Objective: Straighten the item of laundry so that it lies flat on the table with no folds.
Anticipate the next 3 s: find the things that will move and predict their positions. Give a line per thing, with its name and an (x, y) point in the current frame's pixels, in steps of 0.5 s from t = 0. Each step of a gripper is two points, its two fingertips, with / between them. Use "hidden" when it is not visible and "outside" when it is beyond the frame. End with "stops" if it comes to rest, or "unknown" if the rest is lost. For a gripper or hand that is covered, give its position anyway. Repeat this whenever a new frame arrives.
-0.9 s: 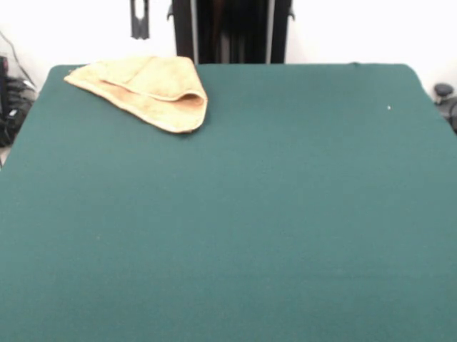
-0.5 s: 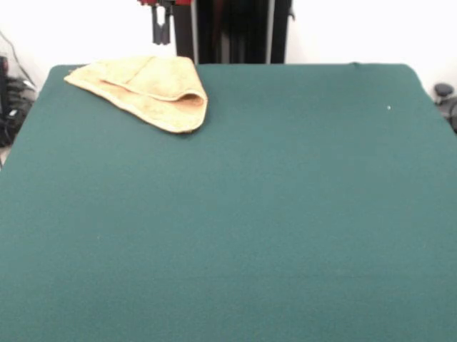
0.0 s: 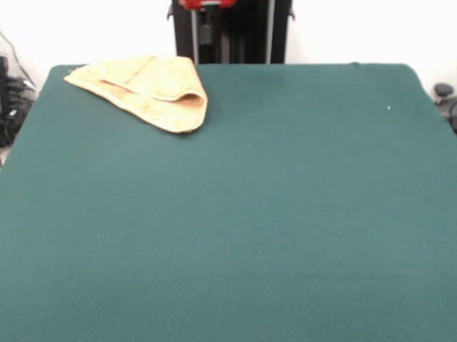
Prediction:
gripper: (203, 42)/(203, 42) (225, 38)/(225, 38) (210, 39)/(210, 39) (199, 45)/(199, 45) (187, 49)/(187, 49) (170, 42)/(170, 42) (151, 32)/(151, 32)

